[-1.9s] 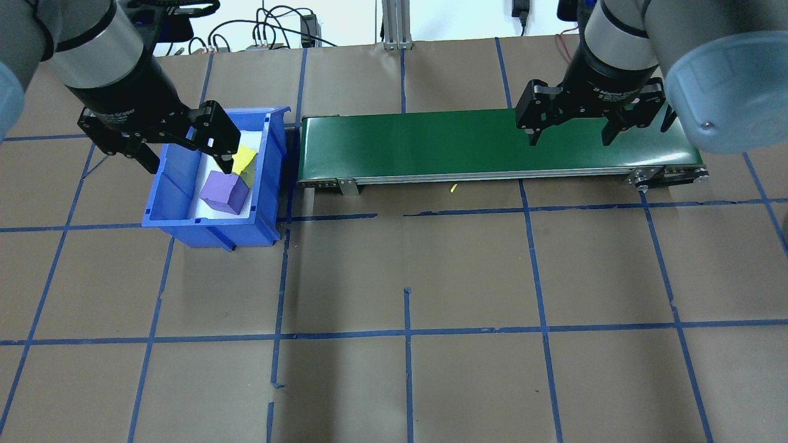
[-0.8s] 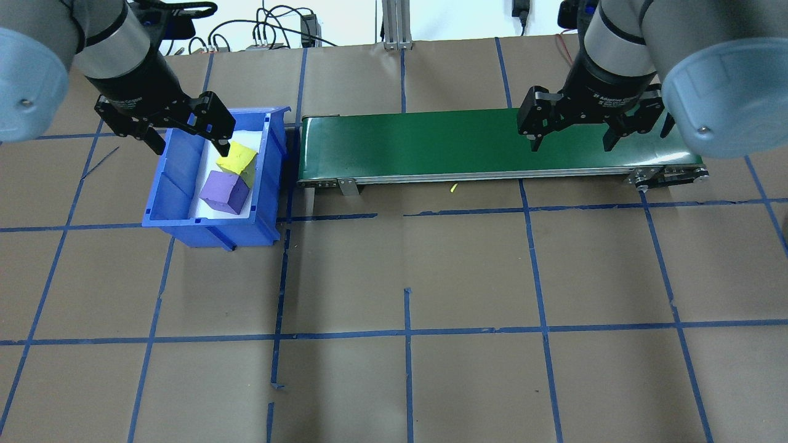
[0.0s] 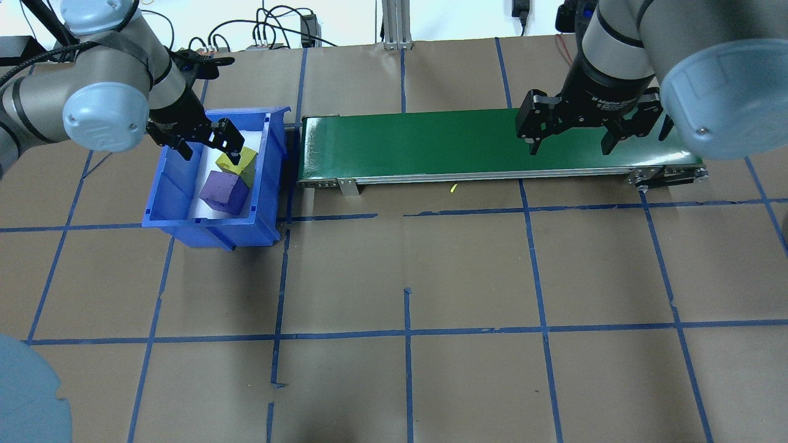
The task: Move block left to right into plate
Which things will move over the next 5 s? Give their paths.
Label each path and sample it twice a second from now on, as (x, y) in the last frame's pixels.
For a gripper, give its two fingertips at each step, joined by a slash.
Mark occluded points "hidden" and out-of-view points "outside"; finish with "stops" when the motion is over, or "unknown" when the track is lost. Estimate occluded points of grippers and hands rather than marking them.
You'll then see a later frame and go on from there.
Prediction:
purple cube: (224, 192) (224, 192) (224, 192) (223, 192) (205, 170) (234, 141) (280, 122) (316, 129) (333, 140) (348, 139) (364, 138)
robot's left gripper: (191, 156)/(235, 161) (199, 176)/(240, 179) (204, 189)/(237, 191) (219, 194)/(225, 194) (201, 171)/(208, 172) (216, 140)/(225, 140) (276, 123)/(285, 123) (305, 128)/(325, 127) (303, 136)/(348, 132) (299, 128)/(345, 125) (250, 115)/(297, 118)

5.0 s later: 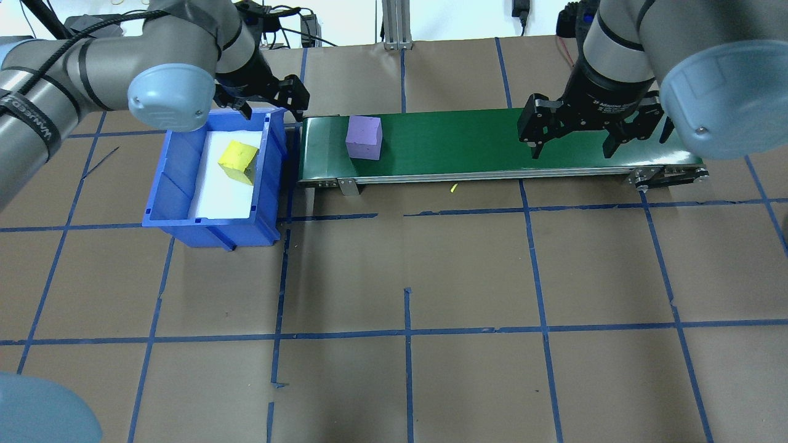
purple cube: (364, 138) (381, 137) (396, 137) (412, 136) (428, 135) (443, 134) (459, 134) (474, 133) (490, 132) (506, 132) (521, 131)
yellow cube: (240, 161) (240, 161) (240, 161) (240, 161) (238, 162) (234, 158) (238, 138) (260, 117) (312, 106) (346, 122) (356, 138)
robot's left gripper: (250, 115)/(297, 118) (206, 121)/(248, 129) (201, 135)/(240, 142) (212, 154)/(248, 159) (224, 163)/(247, 165) (230, 164)/(238, 165) (210, 140)/(220, 140) (241, 119)/(252, 118) (304, 108)/(315, 107) (336, 119)/(349, 119) (346, 140)/(363, 141)
robot's right gripper: (536, 153)/(603, 153) (540, 153)/(607, 152) (539, 148)/(604, 149) (537, 146)/(599, 146) (524, 115)/(580, 118) (531, 91)/(580, 92) (558, 104)/(602, 107) (569, 109)/(608, 115) (575, 118)/(614, 125) stops

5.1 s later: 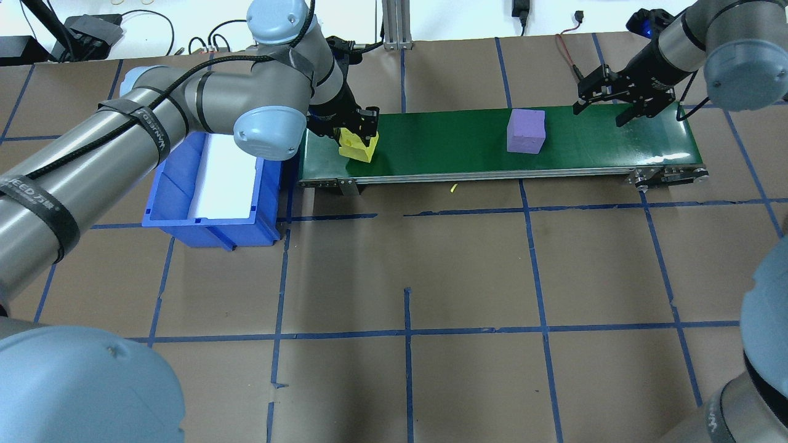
purple cube: (526, 130) (542, 130) (559, 129) (572, 129) (584, 127) (684, 130) (761, 141) hidden hidden hidden hidden
yellow cube: (357, 143) (358, 143) (371, 141) (388, 140) (404, 139) (419, 138) (436, 137) (452, 137) (468, 135) (484, 135) (502, 134)
robot's left gripper: (344, 142)/(367, 143) (332, 140)/(374, 140) (319, 120)/(364, 120) (244, 120)/(295, 118) (177, 146)/(238, 146) (166, 151)/(230, 153) (148, 152)/(214, 154) stops
robot's right gripper: (575, 111)/(615, 123) (561, 111)/(600, 127) (547, 113)/(586, 129) (548, 121)/(580, 132) (569, 127)/(588, 131) (655, 121)/(676, 120) outside outside outside outside (680, 117)/(726, 118)

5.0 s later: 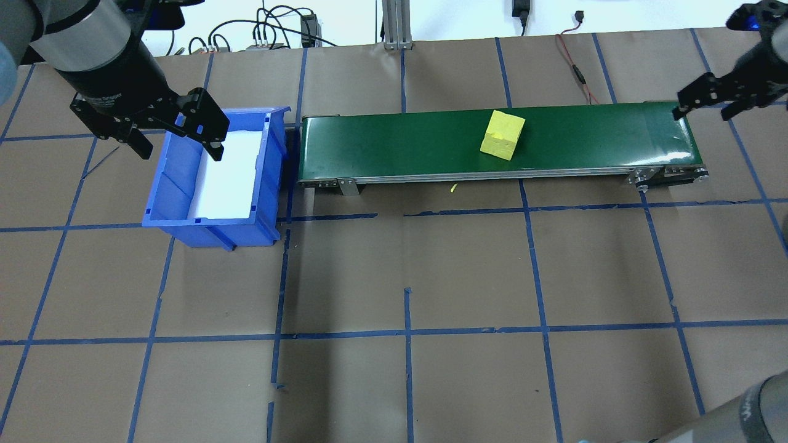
yellow cube: (502, 134) (519, 134) (534, 133) (545, 132) (557, 128) (627, 134) (728, 175) hidden hidden hidden hidden
robot's right gripper: (680, 117)/(726, 118) (566, 95)/(605, 116) (536, 92)/(570, 120) (530, 115)/(561, 140) (541, 122)/(560, 135) (605, 126)/(629, 130) (738, 191)/(764, 190) outside outside outside outside

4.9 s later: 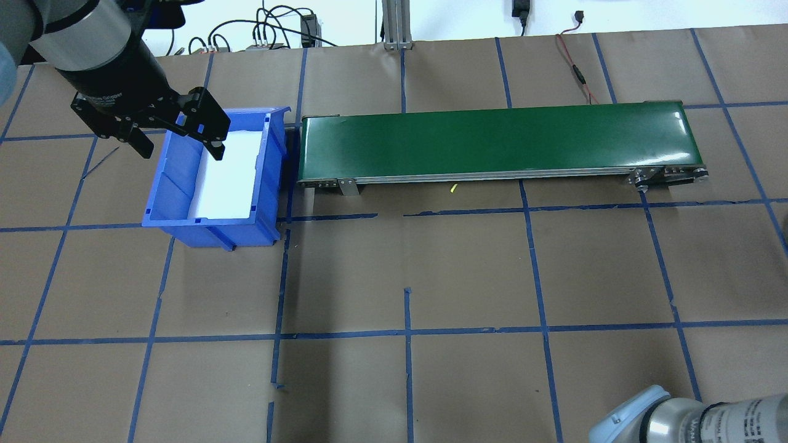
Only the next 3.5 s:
robot's right gripper: outside outside outside outside (636, 86)/(703, 91) (493, 105)/(559, 116) (492, 134)/(561, 140) (520, 126)/(590, 130)

